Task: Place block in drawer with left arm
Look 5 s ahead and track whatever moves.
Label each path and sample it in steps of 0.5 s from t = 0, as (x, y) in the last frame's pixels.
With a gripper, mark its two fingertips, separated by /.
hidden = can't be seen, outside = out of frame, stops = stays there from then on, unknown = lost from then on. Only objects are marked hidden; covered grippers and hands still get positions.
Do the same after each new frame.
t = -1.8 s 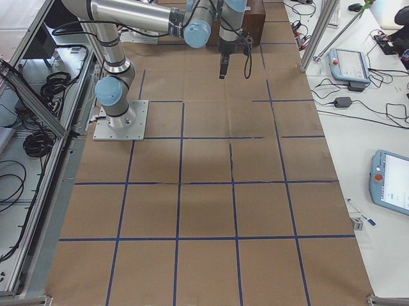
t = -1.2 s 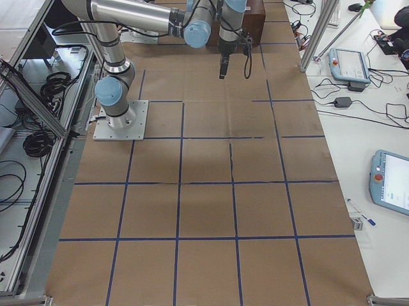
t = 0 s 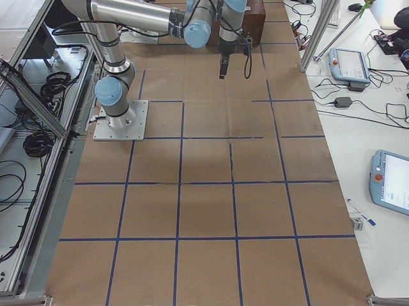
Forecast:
robot's left gripper: outside outside outside outside outside outside outside outside stops

